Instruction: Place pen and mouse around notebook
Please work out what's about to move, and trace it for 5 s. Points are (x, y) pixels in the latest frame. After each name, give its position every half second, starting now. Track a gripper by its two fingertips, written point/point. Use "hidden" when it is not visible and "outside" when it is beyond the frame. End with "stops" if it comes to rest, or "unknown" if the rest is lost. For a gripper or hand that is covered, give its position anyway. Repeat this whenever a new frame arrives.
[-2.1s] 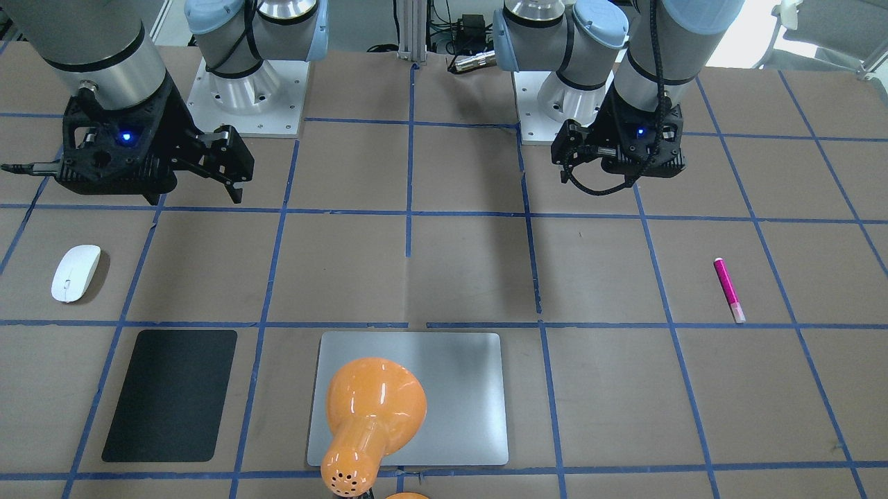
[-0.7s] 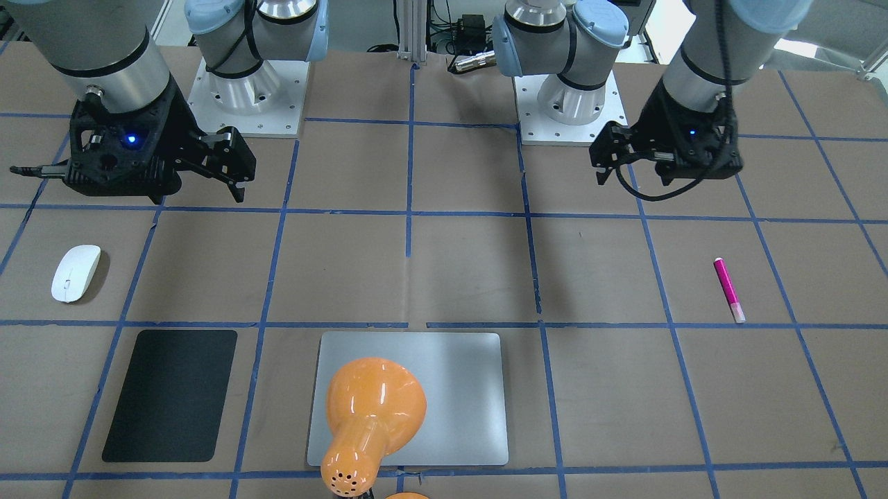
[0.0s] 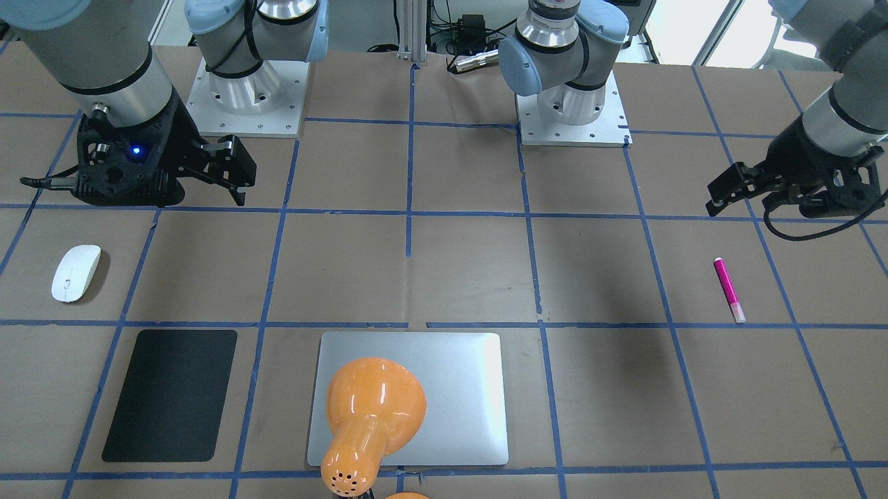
white computer mouse: (76, 273) (76, 273) (76, 273) (76, 273) (72, 273) (66, 272) (63, 272) (64, 272) (78, 289) (105, 324) (128, 346)
pink pen: (728, 290) (728, 290) (728, 290) (728, 290) (729, 290) (730, 290) (730, 291) (725, 296) (683, 301) (602, 307) (536, 300)
robot's left gripper: (761, 208)/(709, 212) (803, 253)/(751, 254) (775, 269)/(728, 268) (765, 284)/(721, 284) (755, 292)/(714, 292) (744, 295)/(718, 295) (738, 291)/(730, 291) (742, 292)/(734, 294) (693, 310)/(686, 314) (607, 314)/(601, 320) (531, 303)/(526, 310)
robot's right gripper: (240, 200)/(169, 202) (225, 204)/(155, 208) (136, 243)/(75, 248) (105, 261)/(52, 264) (105, 263)/(56, 267) (100, 275)/(51, 277) (85, 273)/(59, 274) (80, 269)/(59, 270) (73, 272)/(57, 272) (91, 306)/(74, 305) (153, 363)/(136, 363)

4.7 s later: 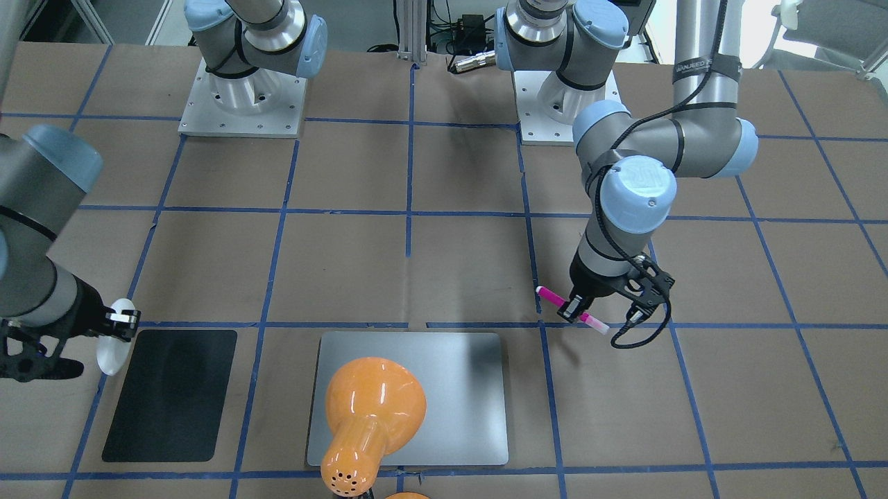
white computer mouse: (115, 337) (135, 352) (156, 367) (171, 377) stops
pink pen: (572, 309) (514, 294) (456, 279) (414, 271) (408, 277) (405, 281) stops
robot's left gripper: (578, 311)/(573, 317) (505, 297)/(501, 304) (440, 272)/(437, 280) (419, 269)/(417, 276) (414, 277)/(412, 284) (411, 280)/(409, 288) (414, 269)/(407, 295) (436, 267)/(409, 301) (492, 278)/(450, 300) (548, 270)/(498, 281) (599, 235)/(544, 242)
robot's right gripper: (125, 332)/(108, 331) (157, 370)/(140, 369) (164, 372)/(146, 371) (182, 373)/(124, 371) (153, 356)/(86, 355) (194, 270)/(116, 276) (244, 197)/(167, 205) (239, 200)/(165, 206) (226, 199)/(150, 203) (231, 198)/(156, 196) (236, 198)/(161, 196)

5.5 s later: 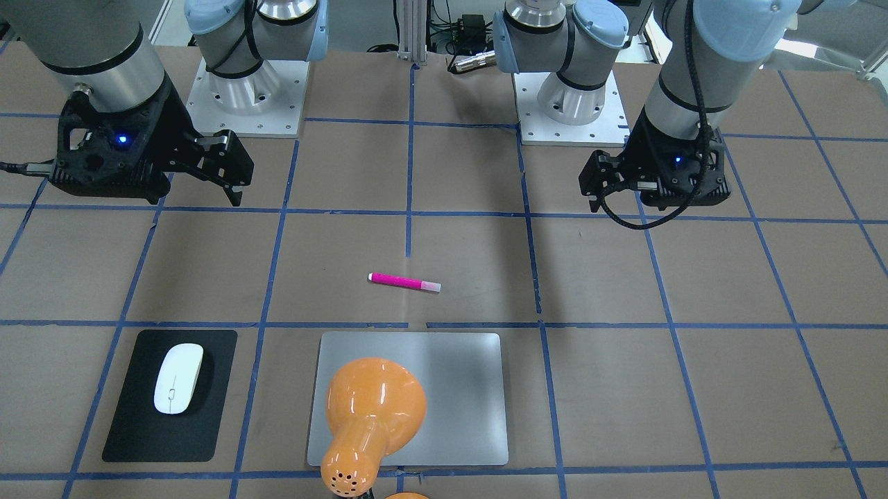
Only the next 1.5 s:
robot's left gripper: (654, 206)/(593, 207) (640, 187)/(582, 190) (637, 185)/(578, 187) (634, 183)/(575, 183)

